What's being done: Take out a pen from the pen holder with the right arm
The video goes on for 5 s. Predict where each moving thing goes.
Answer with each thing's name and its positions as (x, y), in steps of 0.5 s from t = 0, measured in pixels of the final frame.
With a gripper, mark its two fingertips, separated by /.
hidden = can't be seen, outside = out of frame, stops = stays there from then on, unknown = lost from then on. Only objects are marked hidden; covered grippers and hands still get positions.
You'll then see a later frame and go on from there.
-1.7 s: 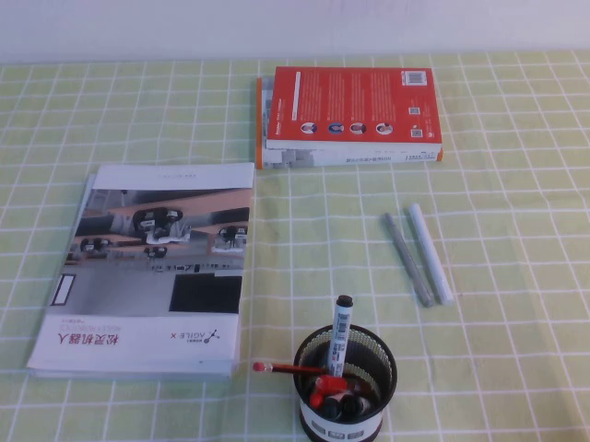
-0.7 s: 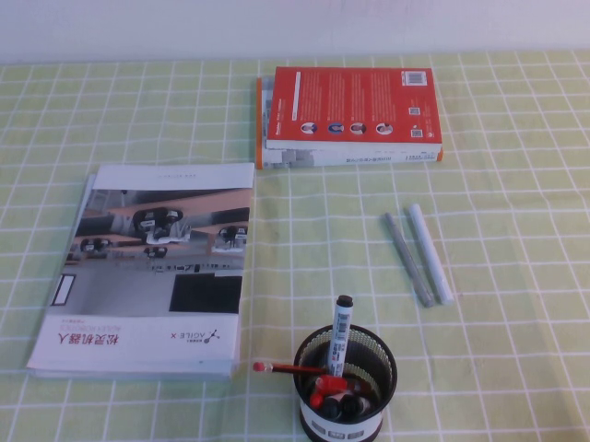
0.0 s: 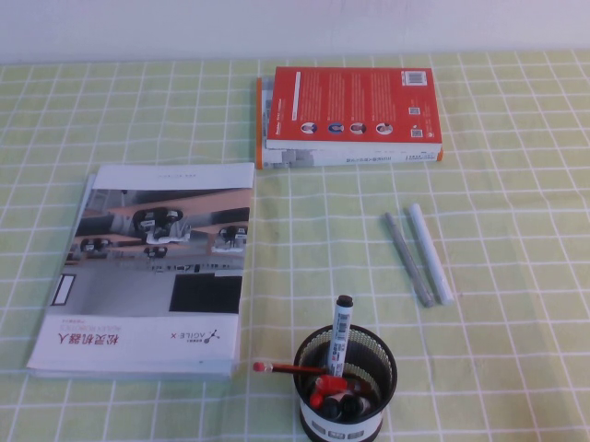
white marker with black cap: (338, 351) (338, 351) (338, 351) (338, 351) (338, 351) (338, 351) (338, 351) (338, 351) (336, 351) (333, 352) (336, 339)
red pen: (341, 386) (341, 386) (341, 386) (341, 386) (341, 386) (341, 386) (341, 386) (340, 385) (335, 383) stops
black robot gripper: outside outside outside outside (448, 313)/(431, 288) (364, 325)/(339, 294) (334, 320)/(322, 295) (314, 321)/(308, 299) (314, 321)/(314, 299) (313, 322)/(320, 298) (330, 312)/(326, 277)

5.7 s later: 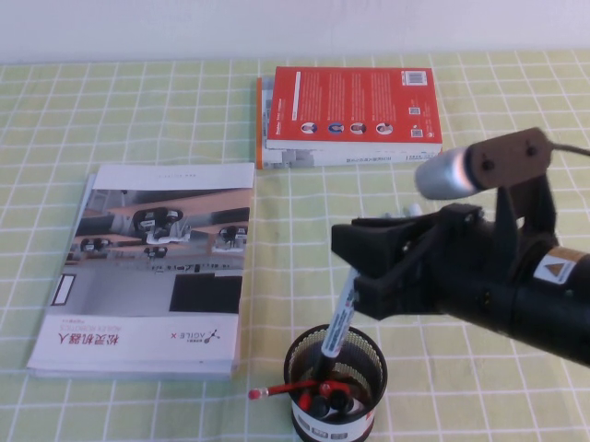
white marker with black cap: (341, 316) (388, 229) (422, 257) (393, 269) (398, 266) (399, 267) stops
red pen: (338, 389) (320, 368) stops
black robot gripper: (359, 295)/(336, 239) (407, 192)/(380, 147) (385, 193)/(364, 171) (359, 219)/(325, 192) (365, 218)/(332, 194) (368, 220)/(335, 198) (375, 209)/(340, 188) (417, 217)/(382, 201) (501, 294)/(475, 278) (547, 361)/(533, 339) outside

